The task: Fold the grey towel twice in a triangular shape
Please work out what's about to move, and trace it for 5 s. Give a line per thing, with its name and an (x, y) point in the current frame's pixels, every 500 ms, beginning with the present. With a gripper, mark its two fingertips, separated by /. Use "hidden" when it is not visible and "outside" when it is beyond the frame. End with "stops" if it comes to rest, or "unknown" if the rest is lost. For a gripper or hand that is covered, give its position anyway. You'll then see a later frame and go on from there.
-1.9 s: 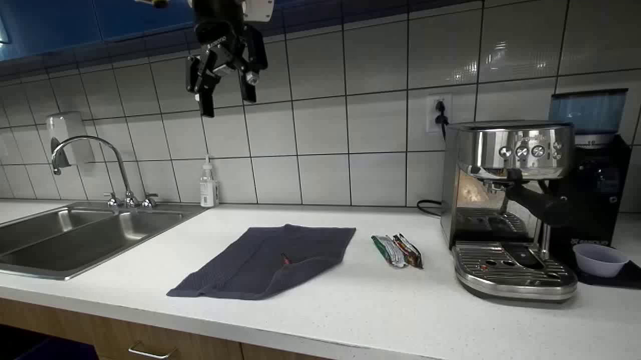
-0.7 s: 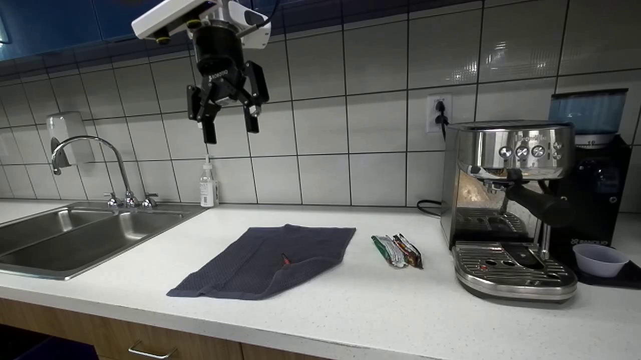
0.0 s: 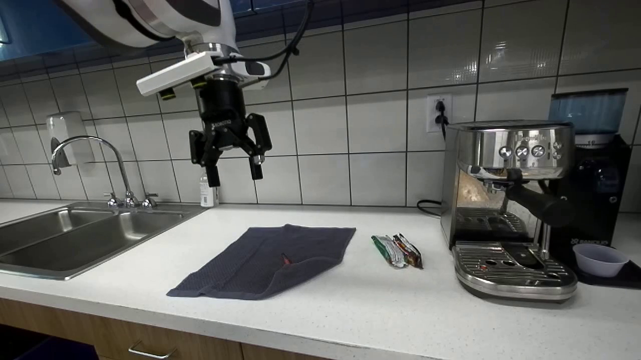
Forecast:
gripper: (258, 179)/(217, 186) (263, 203)/(224, 209) (269, 221)/(234, 225) (276, 235)/(243, 239) (286, 250)/(253, 256) (291, 263)/(258, 270) (295, 266)/(263, 274) (301, 271)/(269, 280) (307, 274)/(276, 283) (310, 274)/(280, 283) (303, 282)/(288, 286)

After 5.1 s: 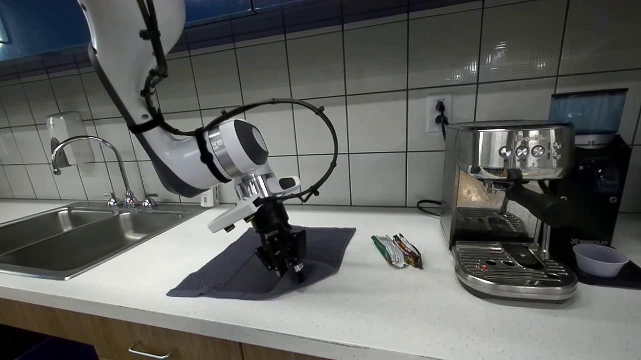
grey towel: (268, 262) (268, 262) (268, 261) (267, 260) (263, 258) (260, 256) (259, 253) (259, 249) stops
gripper: (301, 283)/(289, 286) (295, 285)/(294, 286) (294, 280)/(293, 281) (287, 267)/(286, 267) (273, 254)/(272, 254) (261, 243)/(260, 243) (261, 234)/(260, 234) (259, 229)/(258, 229) (256, 225)/(255, 226) (254, 223)/(253, 223) (251, 221)/(250, 221)

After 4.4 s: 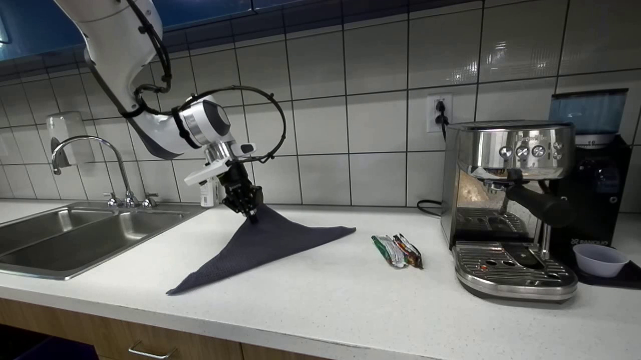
gripper: (255, 223)/(254, 224) (251, 221)/(251, 221) (250, 222)/(249, 222) (250, 226)/(249, 226) (254, 226)/(245, 229) (258, 220)/(236, 227) (259, 221)/(233, 227) (260, 224)/(234, 229) (271, 227)/(245, 230) (284, 229)/(260, 230) (295, 232)/(273, 229)

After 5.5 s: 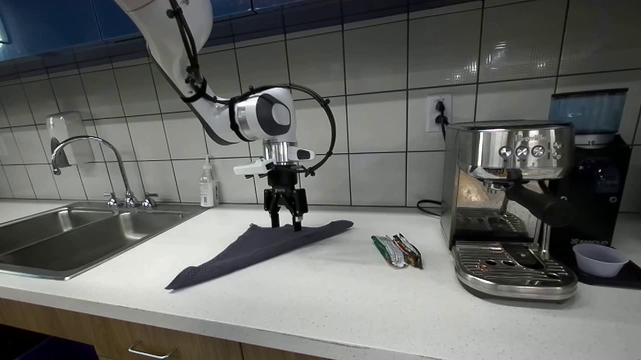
gripper: (298, 232)/(276, 229) (297, 231)/(277, 227) (305, 231)/(287, 226) (323, 232)/(305, 225) (335, 230)/(317, 224) (342, 229)/(325, 223) (350, 229)/(332, 223) (349, 229)/(336, 225) (345, 229)/(342, 228) (344, 228)/(344, 228) (342, 222)/(342, 221)

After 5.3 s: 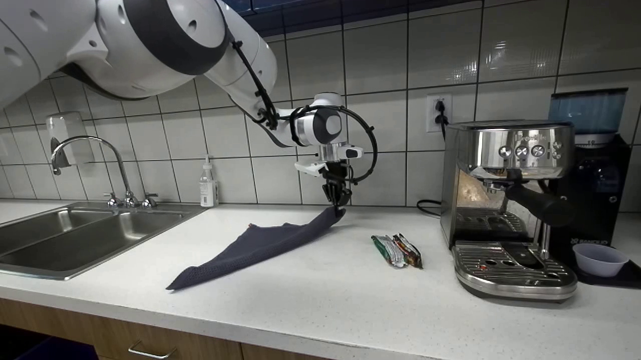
grey towel: (256, 248) (255, 247) (254, 247) (251, 247) (248, 248) (246, 248) (243, 248) (241, 249) (237, 250) (234, 251) (229, 252)
gripper: (340, 218)/(339, 218) (334, 216)/(334, 216) (326, 215)/(326, 215) (315, 214)/(314, 214) (301, 214)/(300, 214) (286, 214)/(285, 214) (270, 212)/(270, 212) (255, 212)/(255, 212) (245, 215)/(245, 214) (234, 218)/(234, 217) (222, 221)/(222, 221)

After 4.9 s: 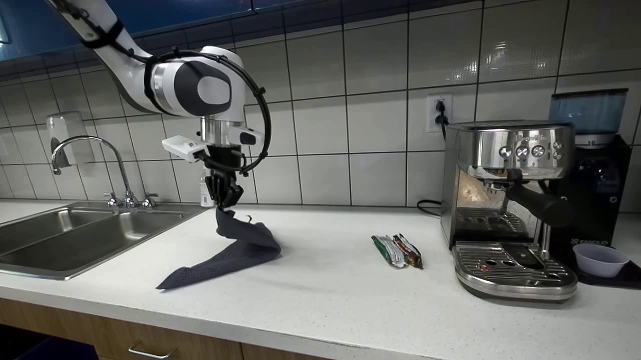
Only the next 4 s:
gripper: (224, 221)/(224, 220) (215, 227)/(214, 227) (208, 230)/(208, 230) (208, 232)/(208, 232) (212, 236)/(204, 232) (218, 236)/(199, 227) (227, 234)/(205, 224) (242, 233)/(220, 223) (246, 233)/(223, 224)

